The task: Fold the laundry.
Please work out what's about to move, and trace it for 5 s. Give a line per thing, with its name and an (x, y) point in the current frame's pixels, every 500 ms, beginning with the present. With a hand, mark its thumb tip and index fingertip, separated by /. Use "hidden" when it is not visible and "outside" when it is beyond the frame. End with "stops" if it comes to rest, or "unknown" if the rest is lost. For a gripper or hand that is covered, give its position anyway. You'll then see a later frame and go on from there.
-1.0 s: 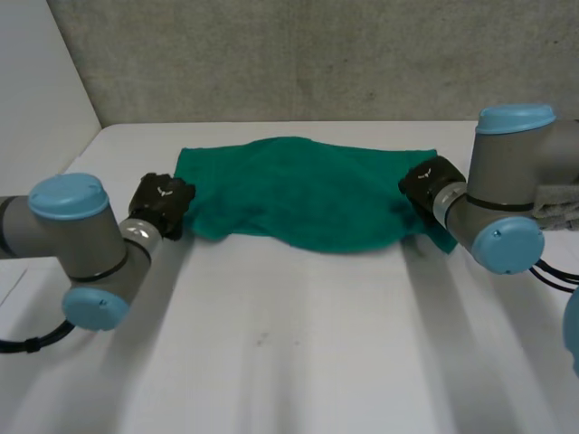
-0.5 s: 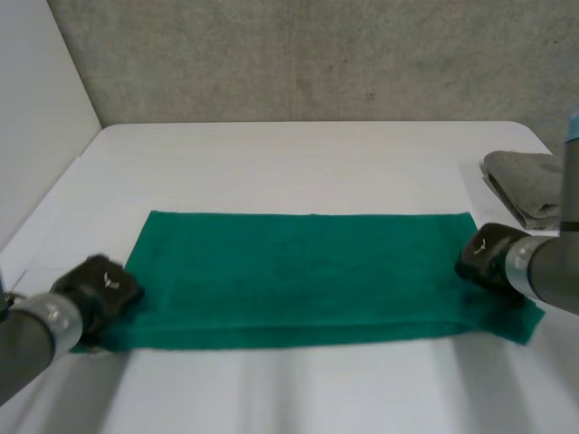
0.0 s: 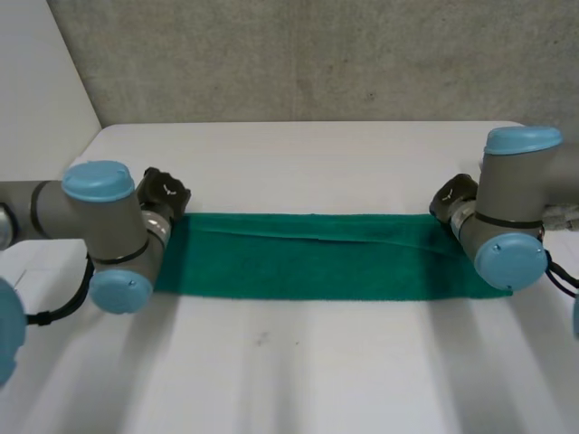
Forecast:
green towel: (321, 256) (326, 250) (326, 250) (338, 251) (337, 257) (282, 257) (282, 259) (290, 264) (316, 280) (296, 285) (295, 285)
left robot hand: (179, 217)/(188, 196) (180, 194)/(197, 151) (186, 232)/(209, 171) (189, 254)/(215, 182) (162, 237)/(181, 159) (137, 227)/(147, 146) (169, 244)/(181, 170) (195, 254)/(210, 181) (200, 239)/(218, 148) (221, 234)/(234, 144) (242, 264)/(263, 180)
right robot hand: (445, 230)/(432, 210) (489, 140)/(472, 69) (487, 230)/(465, 175) (519, 274)/(495, 230) (424, 260)/(399, 223) (231, 279)/(206, 247) (306, 290)/(279, 249) (373, 291)/(346, 244) (390, 265)/(359, 216) (334, 279)/(287, 210) (349, 282)/(313, 209)

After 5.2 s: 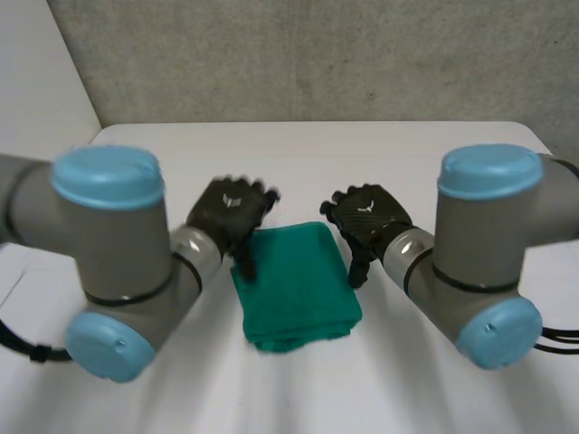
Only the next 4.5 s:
green towel: (295, 286) (295, 286) (295, 286) (295, 284) (293, 276) (365, 248) (457, 214) (495, 147) (543, 137) (546, 169)
left robot hand: (250, 277)/(274, 194) (281, 230)/(335, 140) (278, 229)/(329, 141) (273, 233)/(323, 147) (272, 235)/(321, 150) (263, 239)/(309, 155) (251, 243)/(293, 160) (246, 237)/(286, 152) (248, 231)/(286, 143) (255, 235)/(293, 146)
right robot hand: (356, 283)/(324, 209) (315, 343)/(280, 263) (312, 339)/(277, 268) (314, 339)/(279, 270) (303, 318)/(273, 261) (379, 274)/(352, 229) (477, 223)/(452, 191) (519, 144)/(496, 109) (577, 137)/(564, 100) (577, 174)/(575, 136)

